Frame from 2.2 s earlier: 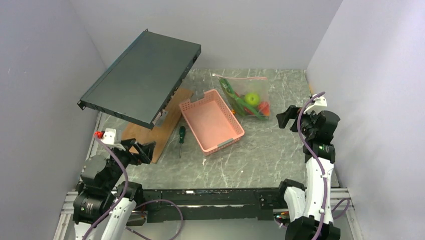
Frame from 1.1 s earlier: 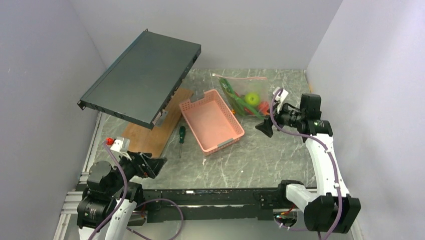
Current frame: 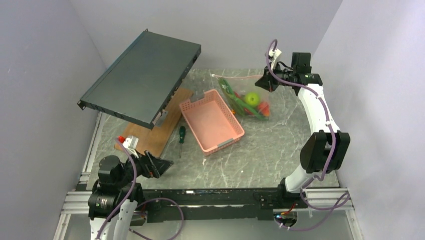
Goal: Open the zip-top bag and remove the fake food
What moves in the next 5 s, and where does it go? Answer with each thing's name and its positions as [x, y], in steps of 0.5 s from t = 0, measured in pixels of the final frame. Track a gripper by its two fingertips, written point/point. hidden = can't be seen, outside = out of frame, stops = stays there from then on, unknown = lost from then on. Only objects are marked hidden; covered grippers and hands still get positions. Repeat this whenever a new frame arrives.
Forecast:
clear zip-top bag: [245, 97] [276, 101] [262, 108] [268, 114] [263, 118] [263, 125] [262, 131] [263, 137] [261, 141] [260, 142] [258, 144]
long green chili pepper: [244, 104] [274, 113] [258, 119] [263, 125] [262, 131] [262, 137] [262, 143] [263, 147] [258, 151] [256, 150] [249, 152]
green apple: [252, 99] [283, 109] [266, 115] [274, 122] [268, 126] [269, 132] [269, 138] [270, 141] [265, 144] [263, 144] [257, 148]
red-orange fruit: [263, 108] [291, 123] [274, 128] [281, 137] [278, 139] [278, 145] [279, 152] [282, 153] [278, 154] [274, 153] [263, 161]
dark green cucumber: [232, 97] [263, 99] [247, 105] [254, 111] [248, 118] [248, 124] [248, 130] [249, 138] [246, 146] [244, 145] [239, 143]
robot's left gripper: [161, 159]/[172, 161] [165, 155]/[174, 159] [167, 153]/[176, 160] [168, 154]/[176, 164] [178, 157]/[184, 170] [223, 161]/[234, 183] [228, 125]/[238, 144] [223, 113]/[232, 133] [234, 107]/[237, 128] [236, 124]/[236, 124] [245, 121]/[245, 121]
robot's right gripper: [255, 84]/[255, 84] [282, 81]/[282, 81] [278, 94]/[278, 94] [277, 100]/[277, 100] [278, 102]/[278, 102] [275, 110]/[275, 110] [277, 115]/[277, 115] [276, 123]/[276, 123] [272, 125]/[272, 125] [271, 126]/[272, 123] [266, 126]/[272, 104]

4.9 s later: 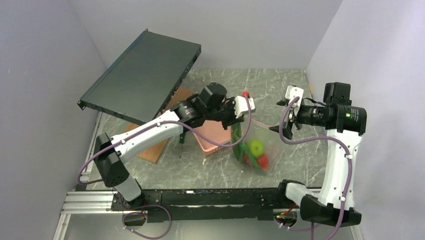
long green chili pepper: [248, 152] [252, 151] [251, 151] [246, 152] [240, 155] [239, 155] [240, 155] [246, 153] [251, 152] stops
green apple: [256, 148] [259, 147] [259, 147] [255, 149] [249, 151] [248, 152] [248, 152] [252, 149] stops
dark green cucumber: [238, 143] [241, 144] [241, 144] [236, 145] [232, 148] [231, 150] [232, 152] [238, 150] [243, 151] stops
robot's left gripper: [244, 121]/[244, 121] [247, 122]/[247, 122] [242, 118]/[249, 132] [212, 114]/[219, 137] [220, 132]/[228, 155] [223, 122]/[232, 139] [229, 132]/[229, 132] [239, 131]/[239, 131] [247, 132]/[247, 132] [249, 133]/[249, 133] [245, 133]/[245, 133]
robot's right gripper: [269, 127]/[276, 105] [257, 124]/[261, 113] [256, 122]/[256, 122] [256, 128]/[256, 128] [253, 131]/[253, 131] [253, 134]/[253, 134] [253, 134]/[253, 134] [249, 137]/[249, 125] [244, 135]/[243, 125] [243, 129]/[243, 127] [243, 130]/[243, 128]

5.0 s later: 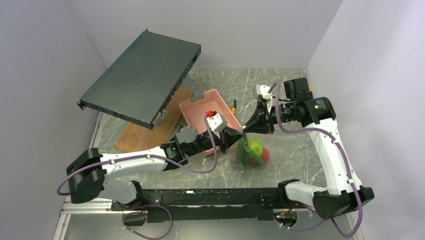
clear zip-top bag: [261, 146] [259, 145] [257, 145] [253, 145] [251, 145] [249, 145] [248, 144] [246, 144] [243, 144] [240, 144] [239, 143]
long green chili pepper: [250, 152] [249, 151] [246, 151] [243, 151] [242, 151] [241, 151] [240, 151] [238, 151] [235, 151] [233, 151] [231, 151]
green apple: [254, 149] [252, 148] [250, 147] [247, 147] [246, 147] [244, 147] [243, 146] [242, 146] [239, 147] [237, 147] [236, 147]
red-orange fruit: [263, 155] [261, 154] [259, 154] [257, 153] [256, 153] [255, 153] [254, 152] [252, 152] [250, 153] [248, 153] [247, 153]
dark green cucumber: [242, 151] [240, 151] [237, 150] [235, 150] [233, 150] [232, 151] [231, 151] [229, 151] [226, 151] [224, 151] [222, 151]
robot's left gripper: [244, 133]/[244, 133] [242, 132]/[242, 132] [238, 132]/[238, 132] [234, 132]/[234, 132] [232, 132]/[232, 132] [230, 132]/[230, 132] [229, 132]/[229, 132] [227, 132]/[227, 132] [222, 131]/[222, 131] [219, 130]/[219, 130] [216, 130]/[216, 130]
robot's right gripper: [243, 130]/[243, 128] [244, 130]/[244, 128] [245, 130]/[245, 128] [246, 130]/[246, 128] [249, 130]/[250, 128] [257, 127]/[257, 125] [261, 126]/[261, 124] [264, 125]/[264, 124] [266, 124]/[267, 123] [270, 124]/[270, 122] [273, 124]/[274, 122]

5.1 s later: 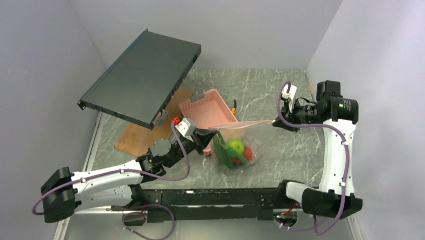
clear zip-top bag: [238, 143] [238, 143] [239, 144] [241, 146] [242, 147] [242, 146] [257, 134] [282, 113] [266, 118] [255, 122] [257, 121]
long green chili pepper: [230, 151] [230, 151] [232, 151] [234, 152] [234, 152] [234, 152] [249, 142] [274, 121] [262, 123] [253, 126] [255, 124]
green apple: [236, 147] [235, 147] [236, 147] [236, 148] [236, 148] [236, 147] [254, 138] [282, 121] hidden hidden hidden
red-orange fruit: [246, 153] [246, 153] [247, 154] [247, 155] [247, 155] [247, 155] [264, 146] [292, 130] hidden hidden hidden
dark green cucumber: [222, 151] [221, 151] [223, 152] [225, 153] [225, 154] [225, 153] [240, 141] [265, 117] [253, 119] [244, 121] [246, 118]
robot's left gripper: [216, 130]/[216, 130] [216, 130]/[216, 130] [220, 130]/[220, 130] [222, 133]/[222, 133] [224, 134]/[224, 134] [225, 135]/[225, 135] [211, 126]/[221, 141] [202, 130]/[211, 144] [214, 139]/[224, 151] [227, 135]/[237, 145] [235, 113]/[244, 119]
robot's right gripper: [273, 124]/[274, 122] [275, 124]/[275, 123] [259, 141]/[262, 124] [251, 127]/[254, 114] [248, 130]/[250, 120] [246, 128]/[247, 128] [261, 119]/[261, 119] [284, 90]/[284, 90] [250, 130]/[250, 130] [247, 122]/[247, 122] [251, 117]/[251, 117]

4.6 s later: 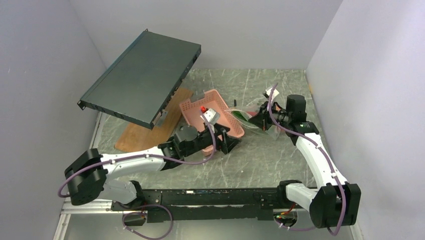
robot's left gripper: [229, 129]/[241, 139] [237, 113]/[246, 119] [240, 111]/[247, 115] [233, 114]/[242, 118] [233, 111]/[242, 114] [234, 112]/[242, 114] [235, 114]/[241, 116] [235, 116]/[239, 117] [237, 117]/[237, 117] [235, 116]/[235, 116] [234, 119]/[234, 119]

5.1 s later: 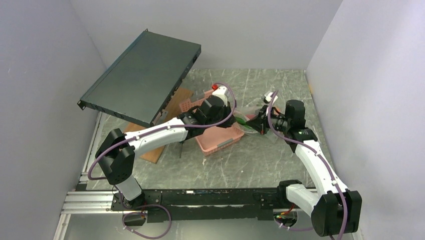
long green chili pepper: [254, 126] [254, 126] [253, 125] [248, 124] [244, 124] [238, 123] [226, 125] [213, 129] [203, 130] [199, 128] [201, 126]
robot's left gripper: [234, 120]/[235, 120] [234, 122]/[237, 122] [234, 122]/[234, 122] [227, 121]/[227, 121] [224, 122]/[224, 122] [218, 124]/[218, 124] [207, 130]/[207, 130] [194, 136]/[194, 136] [184, 139]/[184, 139] [184, 137]/[184, 137] [197, 128]/[197, 128]

